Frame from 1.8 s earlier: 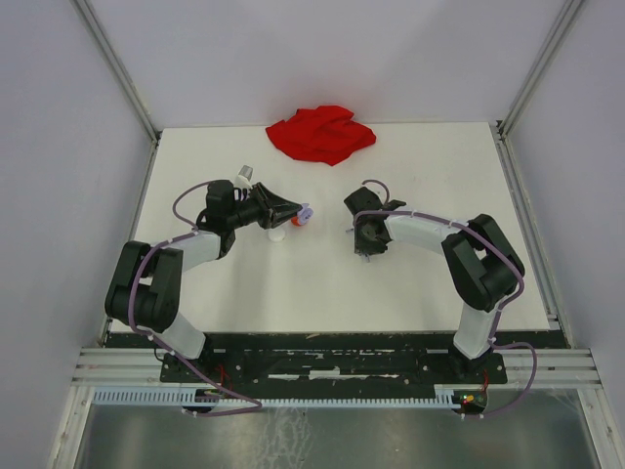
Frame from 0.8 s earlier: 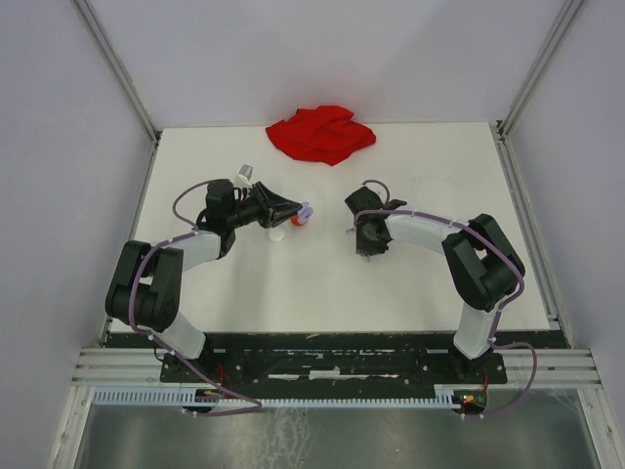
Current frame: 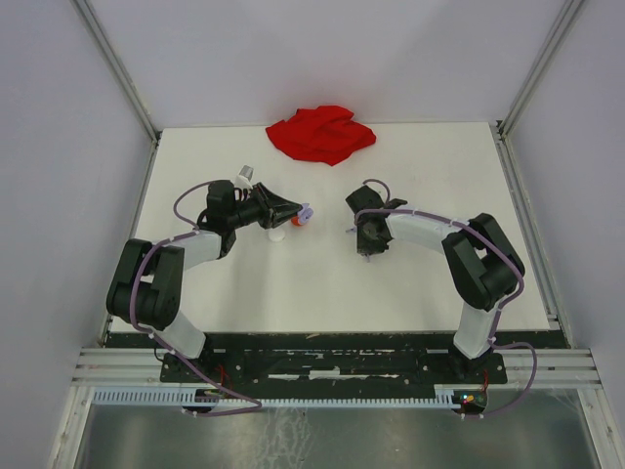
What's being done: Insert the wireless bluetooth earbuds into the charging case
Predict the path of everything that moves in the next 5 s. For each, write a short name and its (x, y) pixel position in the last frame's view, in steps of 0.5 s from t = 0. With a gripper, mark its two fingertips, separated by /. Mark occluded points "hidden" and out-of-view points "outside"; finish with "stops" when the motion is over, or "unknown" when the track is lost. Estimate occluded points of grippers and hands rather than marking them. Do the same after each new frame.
purple earbud: (366, 257) (366, 256) (354, 237) (323, 203) (315, 197) (314, 195) (313, 194) (312, 197) (309, 201) stops
robot's right gripper: (364, 252)/(370, 253) (363, 251)/(368, 251) (352, 231)/(356, 230) (323, 200)/(327, 199) (316, 192)/(319, 191) (316, 191)/(319, 189) (315, 191)/(318, 189) (312, 193)/(315, 191) (309, 197)/(312, 195) (306, 201)/(317, 195) (323, 190)/(343, 185)

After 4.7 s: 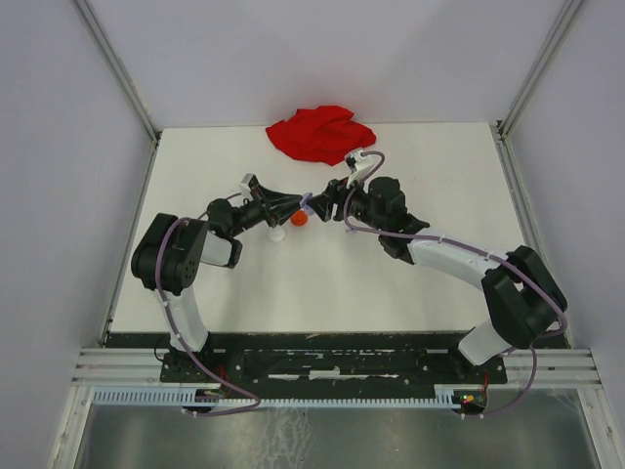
robot's right gripper: (307, 201)/(323, 193) (340, 195)/(360, 193) (339, 217)/(361, 216) (333, 228)/(356, 227) (331, 231)/(354, 231) (333, 234)/(356, 235) (334, 232)/(357, 233) (331, 224)/(353, 226) (338, 226)/(357, 225) (345, 227)/(356, 225) (348, 227)/(355, 226)

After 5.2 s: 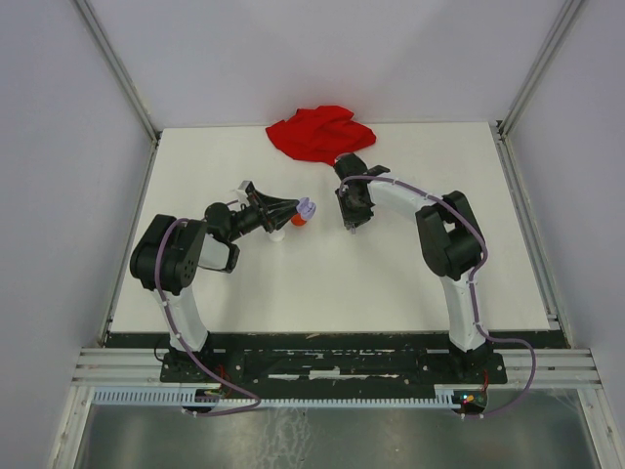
purple charging case: (307, 208) (307, 208) (307, 208) (308, 210) (313, 215) (318, 219) (318, 220) (318, 219) (318, 216) (319, 214) (319, 210)
purple earbud: (309, 206) (309, 206) (309, 206) (310, 208) (315, 213) (319, 217) hidden hidden hidden hidden hidden
purple earbud: (352, 230) (353, 230) (352, 228) (341, 196) (327, 201) (315, 207) (315, 214) (316, 214) stops
robot's left gripper: (300, 206)/(299, 202) (300, 207)/(299, 202) (300, 207)/(299, 202) (302, 208)/(300, 204) (310, 215)/(309, 210) (314, 216)/(313, 211) (315, 215)/(314, 211) (315, 215)/(314, 210) stops
robot's right gripper: (348, 227)/(356, 226) (351, 227)/(355, 226) (351, 225)/(355, 224) (340, 192)/(344, 191) (326, 199)/(329, 197) (314, 204)/(316, 201) (314, 209)/(317, 206) (316, 210)/(318, 207) (316, 211)/(319, 208) (314, 215)/(321, 206) (317, 197)/(337, 182)

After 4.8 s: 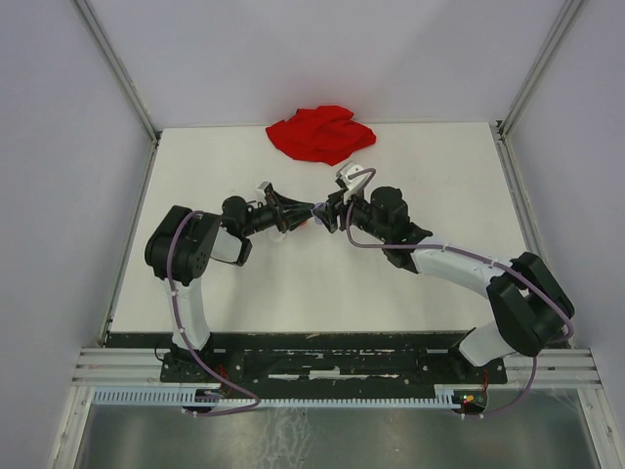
purple charging case: (319, 213) (317, 202) (317, 197) (317, 199) (317, 200) (317, 202) (317, 204) (317, 205) (317, 218) (314, 230) (312, 235)
purple earbud: (319, 215) (320, 205) (320, 201) hidden hidden hidden hidden hidden hidden hidden hidden
robot's left gripper: (316, 211)/(315, 207) (312, 201)/(310, 196) (312, 198)/(310, 193) (313, 200)/(311, 195) (314, 201)/(313, 196) (314, 202)/(313, 197) (314, 205)/(312, 200) (313, 207)/(312, 202) (310, 221)/(311, 216) (306, 231)/(309, 227) (305, 234)/(308, 231)
robot's right gripper: (314, 210)/(328, 196) (334, 196)/(365, 183) (327, 223)/(356, 208) (313, 214)/(342, 200) (312, 211)/(341, 197) (317, 208)/(346, 194) (320, 210)/(348, 195) (333, 205)/(363, 192) (350, 209)/(382, 200) (350, 211)/(382, 202) (352, 214)/(384, 206)

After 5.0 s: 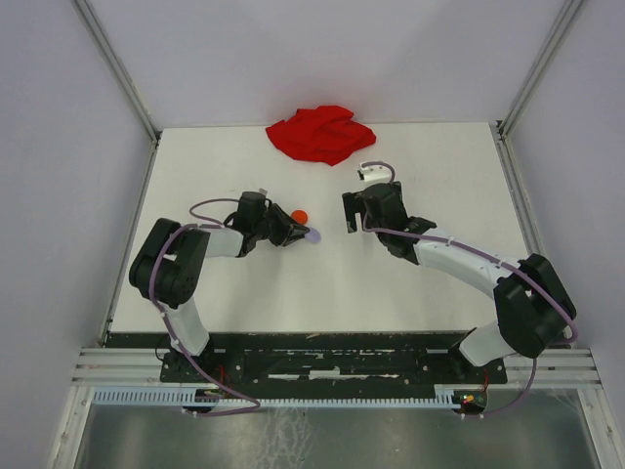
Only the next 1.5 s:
robot's left gripper: (305, 234)/(308, 231) (300, 234)/(306, 228) (277, 213)/(285, 207) (223, 212)/(233, 198)
robot's right gripper: (352, 214)/(384, 206) (356, 212)/(389, 207) (365, 210)/(398, 209) (377, 207)/(411, 212)

